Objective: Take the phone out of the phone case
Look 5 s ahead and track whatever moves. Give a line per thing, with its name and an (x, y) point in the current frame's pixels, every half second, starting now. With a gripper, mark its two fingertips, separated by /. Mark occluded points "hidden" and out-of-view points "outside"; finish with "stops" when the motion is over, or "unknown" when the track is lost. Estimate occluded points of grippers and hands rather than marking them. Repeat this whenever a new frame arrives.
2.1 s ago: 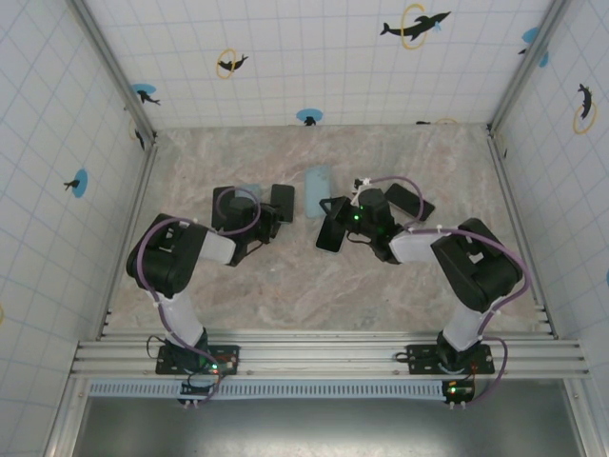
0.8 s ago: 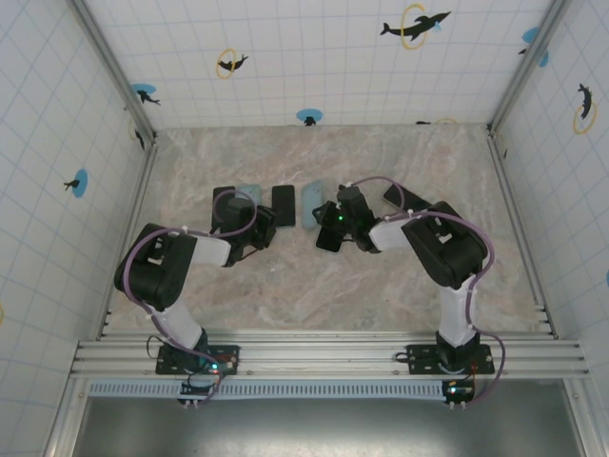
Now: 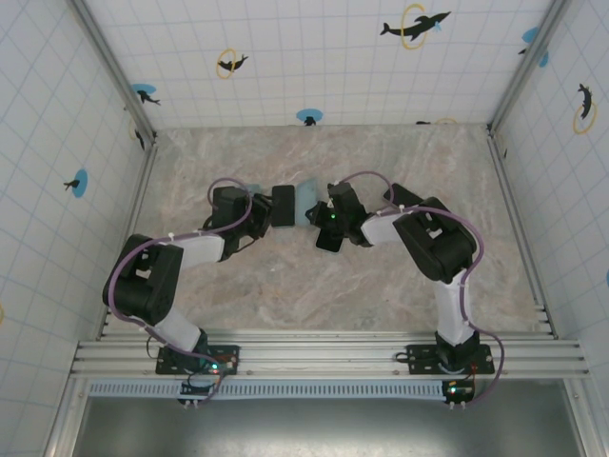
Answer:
black phone with purple edge: (332, 231) (332, 231) (332, 231) (332, 231) (332, 231) (332, 231) (339, 237) (341, 240) stops
light blue phone case: (332, 232) (332, 232) (332, 232) (332, 232) (332, 232) (332, 232) (339, 238) (341, 240) stops
right gripper: (305, 212)/(309, 218) (305, 210)/(310, 218) (316, 199)/(320, 211) (323, 206)/(324, 222) (323, 217)/(341, 227) (323, 222)/(346, 227) (329, 227)/(352, 237) (331, 229)/(354, 241) (332, 230)/(354, 242) (332, 230)/(353, 243) (335, 233)/(355, 247)

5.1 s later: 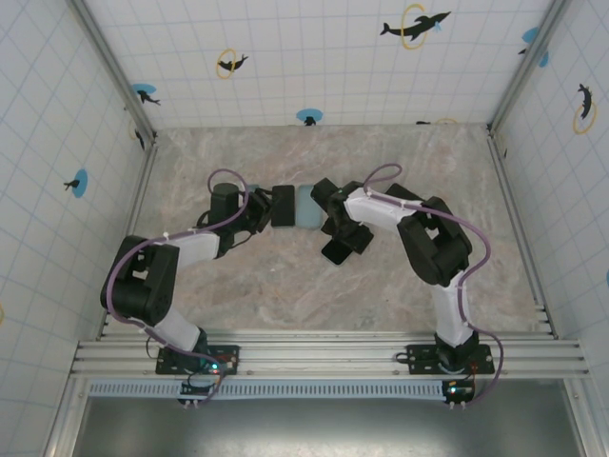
black phone with purple edge: (344, 244) (346, 245) (348, 245) (351, 242) (348, 226) (344, 215) (344, 213) (339, 192) (342, 172) (345, 165) (345, 159)
light blue phone case: (344, 244) (346, 245) (348, 245) (351, 242) (348, 226) (344, 215) (344, 213) (339, 193) (342, 173) (345, 166) (345, 160)
left gripper: (272, 192)/(270, 209) (272, 192)/(270, 209) (278, 190)/(274, 205) (292, 187)/(285, 199) (321, 188)/(315, 197) (340, 188)/(336, 197) (338, 188)/(335, 196) (327, 173)/(324, 180) (324, 154)/(323, 162) (327, 148)/(325, 156) (327, 143)/(325, 152)
right gripper: (336, 234)/(356, 248) (338, 235)/(357, 250) (338, 239)/(360, 250) (338, 240)/(359, 247) (334, 225)/(343, 233) (331, 217)/(339, 225) (332, 215)/(340, 224) (345, 215)/(344, 223) (349, 200)/(347, 204) (348, 189)/(346, 194) (347, 185)/(345, 189)

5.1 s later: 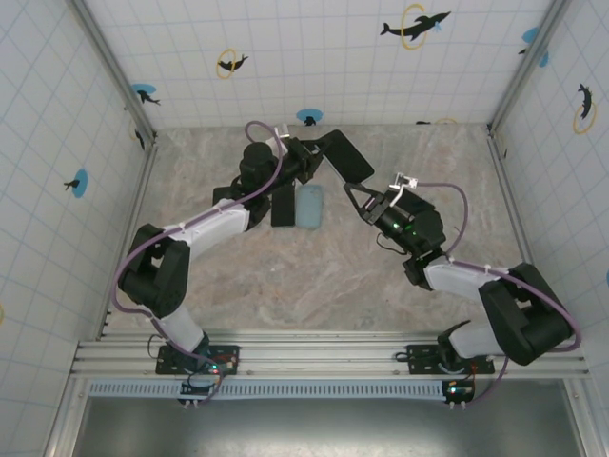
black phone with purple edge: (345, 158) (346, 157) (341, 157) (323, 156) (319, 170) (316, 181) stops
light blue phone case: (345, 159) (346, 158) (341, 158) (323, 156) (319, 170) (316, 181) stops
left gripper: (326, 142)/(324, 151) (327, 142)/(325, 151) (322, 141)/(320, 149) (309, 137)/(306, 144) (310, 149)/(307, 154) (311, 159)/(307, 163) stops
right gripper: (347, 184)/(344, 188) (349, 185)/(346, 189) (353, 188)/(348, 192) (361, 192)/(354, 198) (346, 195)/(341, 205) (334, 198)/(330, 211) (334, 201)/(329, 214) (335, 202)/(329, 215) (333, 202)/(328, 216) (330, 206)/(324, 218) (329, 204)/(325, 214)

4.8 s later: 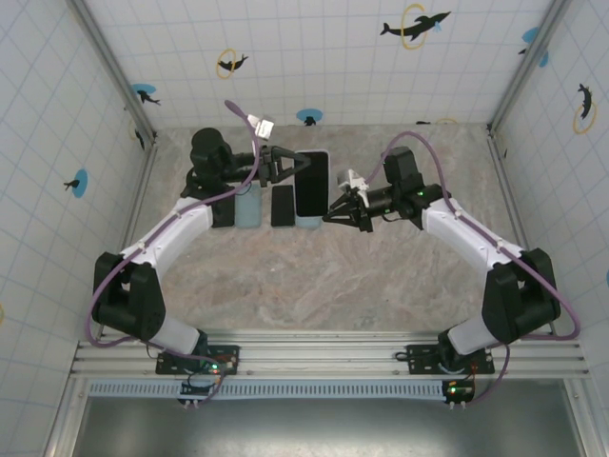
black phone with purple edge: (312, 184) (313, 178) (317, 181) (323, 171) (324, 168) (326, 173) (338, 163) (344, 160) stops
light blue phone case: (312, 184) (313, 178) (317, 181) (323, 171) (324, 168) (326, 173) (338, 164) (344, 161) stops
left gripper: (310, 161)/(306, 165) (311, 154)/(307, 158) (315, 155)/(310, 160) (316, 146)/(310, 154) (314, 144)/(309, 152) (313, 139)/(306, 155) (322, 159)/(316, 174) (333, 175)/(331, 189) (343, 175)/(343, 188) (347, 174)/(347, 187) (348, 176)/(347, 189)
right gripper: (328, 208)/(323, 219) (329, 198)/(328, 208) (334, 185)/(333, 205) (342, 185)/(339, 201) (346, 182)/(343, 198) (348, 185)/(345, 199) (356, 177)/(352, 189) stops

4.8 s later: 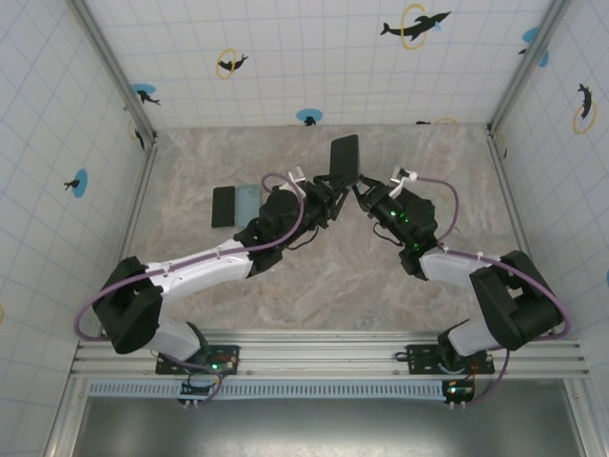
black phone with purple edge: (344, 162) (343, 163) (343, 163) (344, 159) (346, 155) (347, 155) (343, 169) (339, 184) (336, 197) (340, 201) (341, 204)
light blue phone case: (344, 163) (343, 164) (343, 164) (344, 161) (346, 158) (350, 158) (365, 168) (376, 182) (374, 210) stops
left gripper: (348, 176)/(347, 189) (347, 176)/(346, 189) (346, 175)/(345, 188) (346, 172)/(345, 183) (346, 168)/(345, 178) (346, 167)/(345, 177) (342, 181)/(340, 189) (338, 194)/(336, 201) (336, 204)/(335, 210) (340, 208)/(338, 214) (342, 210)/(340, 217)
right gripper: (359, 176)/(353, 187) (357, 177)/(351, 187) (356, 177)/(350, 186) (358, 175)/(351, 184) (359, 173)/(352, 181) (363, 173)/(356, 180) (373, 181)/(369, 188) (380, 194)/(379, 199) (379, 220)/(379, 225) stops

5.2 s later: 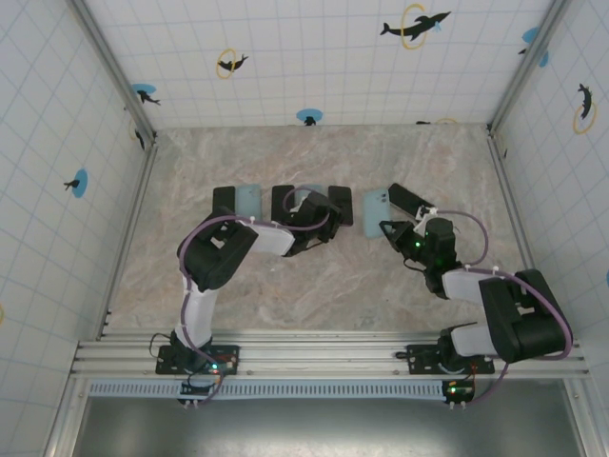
light blue phone case: (377, 212) (374, 214) (372, 210) (369, 206) stops
left gripper: (342, 212)/(340, 219) (338, 215)/(335, 225) (336, 213)/(333, 224) (334, 210)/(331, 223) (333, 205)/(330, 220) (334, 194)/(330, 208) (341, 181)/(333, 194) (344, 175)/(334, 192) (344, 176)/(335, 194) (344, 178)/(335, 195) (344, 182)/(334, 198)
right gripper: (381, 223)/(381, 228) (378, 223)/(378, 228) (375, 218)/(376, 223) (372, 212)/(373, 217) (369, 206)/(371, 212) (368, 203)/(371, 211) (385, 195)/(383, 208) (401, 190)/(405, 207) (406, 193)/(405, 211) stops

